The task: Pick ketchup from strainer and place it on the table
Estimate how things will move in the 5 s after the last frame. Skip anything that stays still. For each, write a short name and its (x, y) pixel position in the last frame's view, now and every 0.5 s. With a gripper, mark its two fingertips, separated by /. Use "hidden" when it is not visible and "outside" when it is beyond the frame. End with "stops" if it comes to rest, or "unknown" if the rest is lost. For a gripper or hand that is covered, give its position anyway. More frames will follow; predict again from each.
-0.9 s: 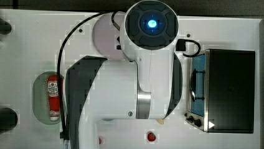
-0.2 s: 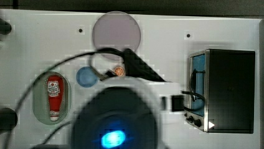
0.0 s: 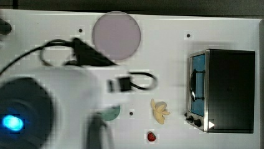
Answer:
gripper: (113, 90)/(86, 71) (62, 93)/(37, 86) (38, 108)/(14, 107) (46, 102)/(25, 103) (61, 101)/(42, 101) (60, 98)/(42, 98) (62, 97)/(50, 97) (59, 99)/(47, 98) (44, 98)/(29, 95) (65, 91)/(49, 89) (110, 68)/(94, 66)

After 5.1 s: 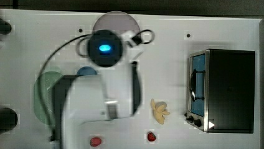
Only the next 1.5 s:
gripper: (124, 66)/(108, 64) (164, 78)/(149, 73) (155, 83)/(142, 80) (147, 90)/(130, 86)

